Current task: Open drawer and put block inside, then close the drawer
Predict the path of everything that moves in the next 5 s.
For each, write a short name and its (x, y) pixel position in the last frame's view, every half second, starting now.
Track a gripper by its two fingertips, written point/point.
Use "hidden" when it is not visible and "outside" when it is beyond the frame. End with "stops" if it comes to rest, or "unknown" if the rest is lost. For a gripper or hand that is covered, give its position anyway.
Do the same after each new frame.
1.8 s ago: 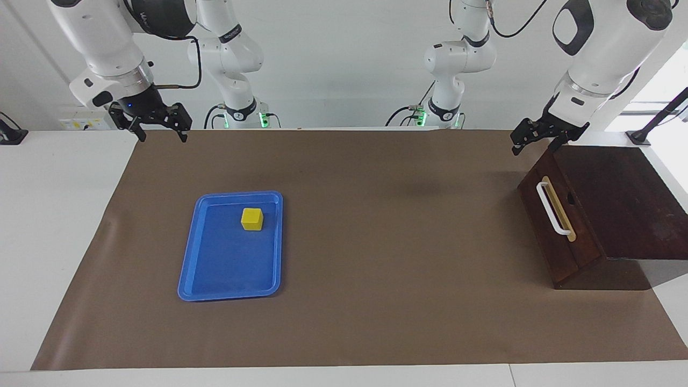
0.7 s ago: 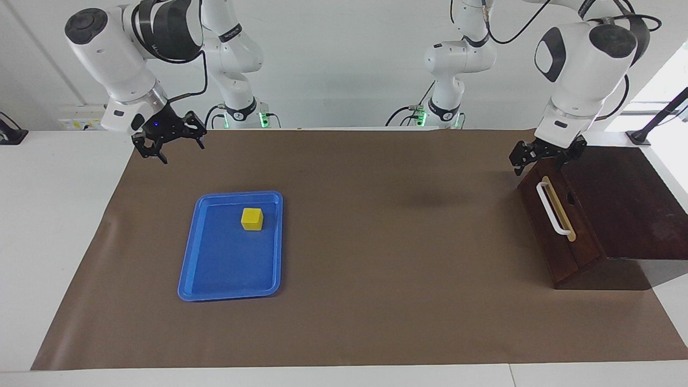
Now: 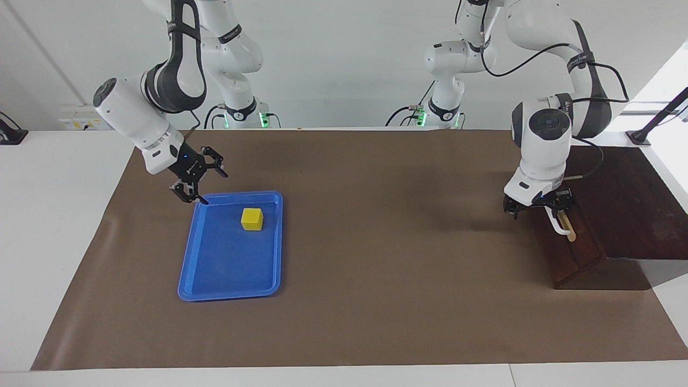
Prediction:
yellow block: (252, 219) (252, 219) (252, 219) (252, 219) (252, 220) (252, 220) (252, 221) (252, 222) (267, 217) (308, 200) (359, 184)
wooden drawer with white handle: (599, 212) (599, 212) (599, 212) (598, 212) (588, 212) (567, 212) (545, 212) (534, 212) stops
robot's left gripper: (519, 216)/(555, 214) (521, 219)/(557, 217) (526, 218)/(562, 217) (525, 221)/(561, 220) (486, 227)/(520, 223) (454, 225)/(486, 220) (459, 218)/(491, 211) (462, 194)/(491, 182) (448, 194)/(454, 168) (443, 200)/(434, 172) (410, 203)/(401, 176)
robot's right gripper: (204, 199)/(224, 174) (221, 220)/(233, 195) (236, 229)/(246, 205) (242, 230)/(249, 207) (252, 230)/(257, 206) (250, 231)/(256, 207) (250, 232)/(255, 210) (251, 231)/(255, 217) (265, 228)/(268, 213) (313, 207)/(313, 191) (361, 192)/(359, 177)

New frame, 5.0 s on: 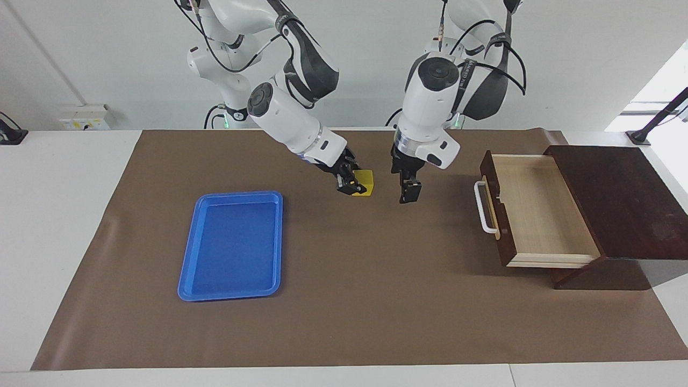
yellow block: (362, 183) (370, 182) (369, 182) (369, 182) (374, 181) (409, 179) (471, 181) (503, 189) (523, 195) stops
robot's left gripper: (407, 202)/(398, 174) (386, 194)/(380, 167) (383, 193)/(378, 170) (381, 192)/(378, 176) (380, 191)/(377, 176) (420, 191)/(416, 175) (526, 191)/(519, 175) (545, 203)/(538, 187) (542, 205)/(534, 182) (499, 198)/(493, 170) (489, 208)/(484, 181)
robot's right gripper: (362, 192)/(360, 176) (372, 189)/(370, 174) (371, 190)/(370, 175) (371, 190)/(370, 174) (371, 191)/(370, 171) (370, 193)/(369, 166) (340, 203)/(342, 173) (256, 224)/(267, 193) (207, 212)/(226, 182) (173, 171)/(206, 150) (161, 148)/(199, 142)

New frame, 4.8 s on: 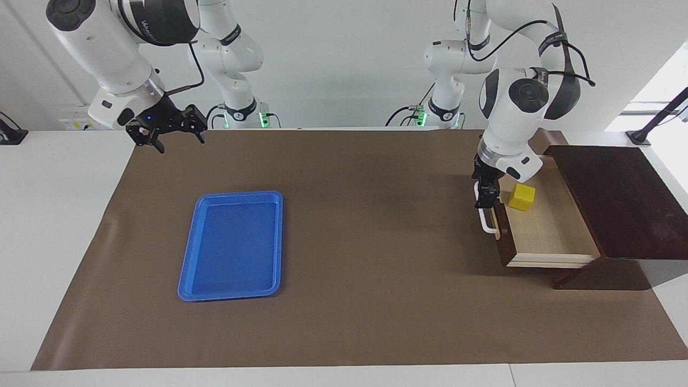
yellow block: (521, 198) (527, 198) (539, 197) (551, 198) hidden hidden hidden hidden hidden hidden hidden
wooden drawer with white handle: (534, 212) (540, 212) (553, 212) (563, 212) (570, 212) (582, 212) (596, 212) stops
robot's left gripper: (481, 206)/(477, 179) (504, 208)/(499, 181) (556, 204)/(547, 178) (557, 203)/(549, 176) (520, 214)/(515, 187) (548, 214)/(540, 188) (567, 211)/(558, 186) (567, 199)/(565, 173) (531, 166)/(555, 150) (515, 156)/(547, 149) (512, 147)/(547, 145)
robot's right gripper: (164, 151)/(201, 141) (150, 147)/(190, 145) (146, 147)/(186, 143) (140, 156)/(181, 153) (148, 160)/(187, 157) stops

